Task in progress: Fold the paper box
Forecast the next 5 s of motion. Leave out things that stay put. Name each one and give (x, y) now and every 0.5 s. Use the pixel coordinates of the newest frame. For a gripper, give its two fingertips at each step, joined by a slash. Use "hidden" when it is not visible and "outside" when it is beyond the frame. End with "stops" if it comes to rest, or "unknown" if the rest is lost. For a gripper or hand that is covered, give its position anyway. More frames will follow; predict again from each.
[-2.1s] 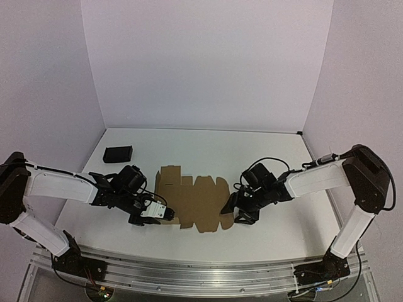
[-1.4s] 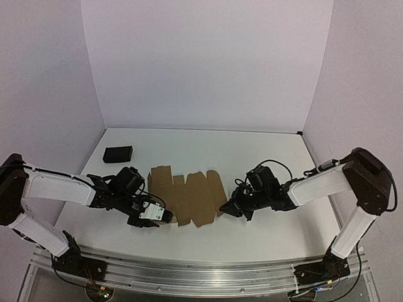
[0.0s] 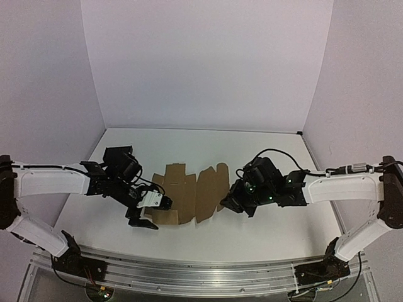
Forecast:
brown cardboard box blank: (190, 194) (190, 194) (184, 197) (175, 198) (172, 206) (170, 211) (173, 213) (174, 211) (175, 210) (175, 207) (178, 204)
robot's left gripper: (164, 204)/(157, 228) (164, 222)/(163, 223) (166, 227)/(166, 227) (171, 224)/(171, 224) (172, 221)/(172, 222) (171, 220)/(172, 220) (175, 221)/(175, 221) (176, 218)/(176, 218) (177, 217)/(177, 217) (176, 216)/(176, 217) (173, 210)/(174, 212)
robot's right gripper: (222, 203)/(222, 204) (223, 203)/(224, 203) (214, 199)/(214, 199) (187, 203)/(187, 204) (185, 216)/(185, 216) (183, 219)/(184, 220) (185, 222)/(186, 223) (189, 206)/(200, 214) (214, 210)/(231, 218) (190, 212)/(199, 221) (188, 214)/(195, 223)

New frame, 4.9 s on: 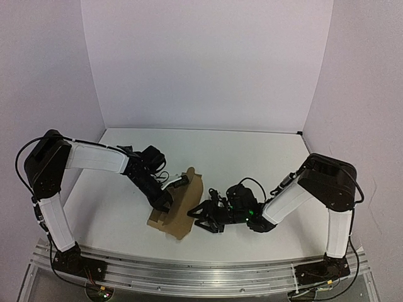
brown cardboard box blank: (178, 205) (180, 202) (180, 201) (179, 199) (173, 196) (170, 193) (172, 190) (181, 198) (188, 220) (185, 233) (185, 237)
robot's left gripper: (174, 211)/(175, 213) (167, 199)/(173, 206) (149, 187)/(161, 194) (149, 207)/(157, 208) (155, 202)/(161, 203) (153, 197)/(162, 203) (159, 188)/(166, 196) (161, 190)/(166, 202) (165, 192)/(168, 205) (164, 200)/(166, 212) (163, 202)/(166, 215)
robot's right gripper: (188, 214)/(195, 223) (188, 213)/(194, 222) (187, 212)/(193, 221) (184, 211)/(190, 220) (179, 207)/(186, 216) (175, 205)/(181, 214) (175, 209)/(181, 217) (191, 207)/(199, 215) (208, 165)/(221, 172) (194, 181)/(207, 191) (192, 189)/(203, 199)

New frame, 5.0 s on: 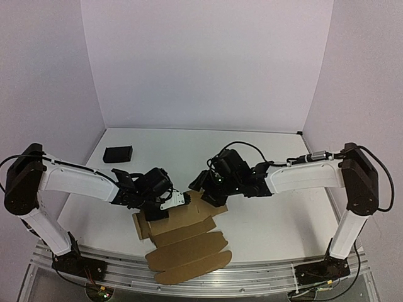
brown cardboard box blank: (184, 237) (186, 242) (176, 236) (182, 230) (180, 236) (178, 238) (180, 238) (185, 236) (195, 227) (201, 231) (200, 232)
robot's left gripper: (163, 202)/(165, 215) (166, 207)/(167, 213) (168, 200)/(168, 200) (179, 194)/(179, 195) (182, 206)/(182, 206) (181, 206)/(181, 207) (180, 204)/(180, 206) (173, 188)/(174, 208) (147, 179)/(150, 199) (142, 182)/(145, 196) (156, 193)/(155, 209)
robot's right gripper: (191, 186)/(202, 197) (192, 187)/(203, 199) (197, 188)/(208, 199) (201, 184)/(217, 183) (189, 221)/(204, 201) (186, 232)/(198, 215) (188, 228)/(196, 218) (195, 222)/(203, 212) (205, 217)/(211, 206) (211, 221)/(215, 209) (211, 223)/(216, 211)

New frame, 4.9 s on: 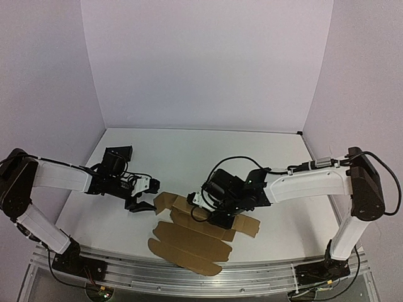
brown cardboard box blank: (200, 232) (200, 233) (200, 233) (197, 234) (195, 232) (192, 228) (189, 226) (186, 222) (187, 224) (186, 226) (182, 228)
robot's left gripper: (156, 192)/(155, 208) (149, 186)/(146, 203) (166, 190)/(162, 209) (173, 201)/(169, 216) (176, 202)/(176, 214) (174, 194)/(179, 207) (181, 197)/(182, 201) (184, 193)/(184, 193) (183, 194)/(183, 195) (181, 195)/(183, 197) (184, 194)/(186, 200)
robot's right gripper: (211, 223)/(216, 211) (211, 223)/(216, 211) (211, 223)/(216, 211) (209, 223)/(214, 211) (208, 221)/(214, 210) (205, 220)/(213, 211) (203, 221)/(212, 213) (199, 222)/(212, 211) (191, 190)/(210, 182) (186, 195)/(197, 194) (183, 193)/(192, 194)

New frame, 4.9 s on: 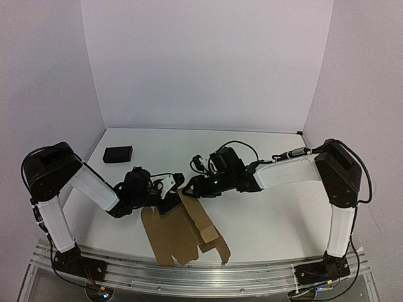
brown cardboard box blank: (182, 228) (181, 228) (184, 216) (183, 208) (179, 206) (179, 206) (180, 206) (180, 206) (178, 206) (174, 206) (171, 206)
robot's left gripper: (183, 193)/(186, 199) (184, 195)/(185, 196) (175, 185)/(175, 186) (164, 182)/(164, 182) (153, 193)/(158, 195) (150, 195)/(159, 198) (143, 200)/(152, 202) (146, 161)/(162, 178) (186, 164)/(184, 191) (189, 170)/(186, 195) (186, 177)/(184, 198)
robot's right gripper: (183, 193)/(192, 193) (184, 193)/(192, 194) (195, 187)/(208, 188) (221, 198)/(236, 197) (221, 191)/(236, 191) (221, 194)/(236, 191) (227, 185)/(240, 184) (212, 179)/(220, 182) (208, 187)/(214, 189) (204, 185)/(209, 187) (198, 184)/(203, 186)

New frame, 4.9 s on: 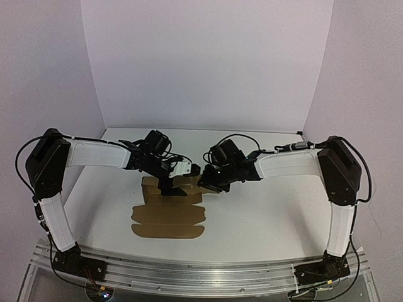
brown cardboard box blank: (171, 206) (169, 206) (167, 208) stops
robot's left gripper: (188, 173)/(186, 195) (180, 175)/(179, 195) (178, 181)/(178, 192) (180, 182)/(180, 192) (180, 182)/(180, 192) stops
robot's right gripper: (199, 184)/(204, 186) (196, 185)/(201, 187) (192, 187)/(196, 190) (183, 190)/(186, 191) (198, 195)/(203, 197) (189, 197)/(196, 201) (185, 198)/(187, 199) (176, 208)/(179, 209) (190, 210)/(195, 211) (224, 170)/(229, 171) (200, 190)/(204, 191)

